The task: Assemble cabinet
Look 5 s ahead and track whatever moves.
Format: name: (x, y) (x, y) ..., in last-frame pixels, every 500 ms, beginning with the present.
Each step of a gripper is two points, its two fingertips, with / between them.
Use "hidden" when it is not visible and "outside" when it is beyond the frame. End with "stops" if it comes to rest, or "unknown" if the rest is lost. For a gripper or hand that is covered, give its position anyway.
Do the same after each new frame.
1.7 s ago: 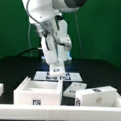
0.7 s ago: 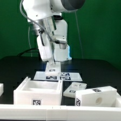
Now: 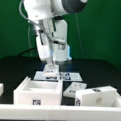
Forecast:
white cabinet door: (51, 70) (53, 71) (55, 72) (54, 72) (53, 72) (53, 72) (54, 72) (54, 73) (55, 74) stops
gripper: (51, 66)/(51, 67) (52, 67)/(52, 67) (55, 69)/(55, 69) (53, 68)/(53, 69) (53, 68)/(53, 69) (54, 68)/(54, 69) (56, 69)/(56, 70) (55, 70)/(55, 70) (55, 70)/(55, 71) (55, 69)/(55, 70) (55, 70)/(55, 71)

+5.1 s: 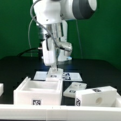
white cabinet door: (55, 74) (54, 74) (54, 75) (54, 75) (54, 76) (54, 77) (55, 77) (54, 78) (54, 80) (54, 83) (54, 84)
gripper: (55, 71)/(55, 71) (55, 70)/(55, 71) (55, 71)/(54, 71) (55, 71)/(55, 72) (57, 70)/(57, 71) (55, 74)/(55, 74) (56, 73)/(55, 74) (56, 75)/(55, 75) (55, 75)/(55, 75) (55, 79)/(55, 80) (55, 80)/(54, 81)

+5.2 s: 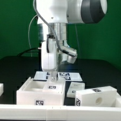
white cabinet door: (54, 84) (56, 86) (57, 87) stops
white cabinet door: (76, 90) (76, 90) (76, 90) (76, 90) (76, 90) (76, 90) (76, 90) (76, 90) (77, 91) (78, 90) (79, 86)
white cabinet body: (42, 93) (45, 93) stops
gripper: (55, 80)/(54, 81) (56, 82)/(56, 82) (57, 83)/(57, 84) (56, 78)/(55, 81) (70, 66)/(69, 70) (75, 68)/(75, 71) (77, 76)/(77, 81) (76, 82)/(76, 88) (76, 85)/(76, 89) (77, 86)/(77, 87) (80, 75)/(80, 75)

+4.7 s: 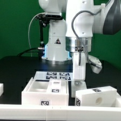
white cabinet door: (79, 89) (79, 85) (79, 80) (78, 78) (77, 78) (76, 78) (70, 74) (66, 72) (62, 81) (62, 85) (62, 86)
gripper: (78, 84)/(78, 84) (78, 73)/(78, 73) (78, 73)/(78, 74) (77, 73)/(78, 74) (76, 73)/(78, 73) (74, 73)/(76, 73) (71, 70)/(72, 70) (67, 68)/(68, 68) (64, 69)/(68, 68) (60, 68)/(71, 65) (58, 68)/(72, 66)

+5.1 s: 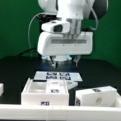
white cabinet door: (62, 86) (62, 86) (62, 86) (62, 86) (62, 86) (62, 86) (62, 86) (62, 86) (62, 86) (61, 86) (63, 81)
gripper: (55, 67)/(72, 67) (54, 65)/(71, 67) (53, 65)/(67, 69) (55, 66)/(61, 72) (58, 67)/(58, 73) (63, 68)/(55, 74) (65, 71)/(53, 77) (69, 77)/(58, 84) (66, 79)/(58, 84) (61, 82)/(60, 83) (63, 75)/(62, 76)

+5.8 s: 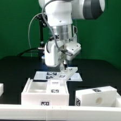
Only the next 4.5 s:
white cabinet door: (66, 74) (65, 73) (63, 70) (58, 67) (53, 64) (43, 66) (41, 67) (41, 68) (41, 69) (41, 69)
gripper: (64, 69)/(64, 70) (64, 66)/(63, 67) (62, 66)/(62, 67) (52, 59)/(52, 59) (50, 60)/(50, 60) (38, 60)/(37, 61) (38, 61)/(38, 62) (38, 63)/(38, 63) (39, 62)/(38, 63) (39, 63)/(39, 64)

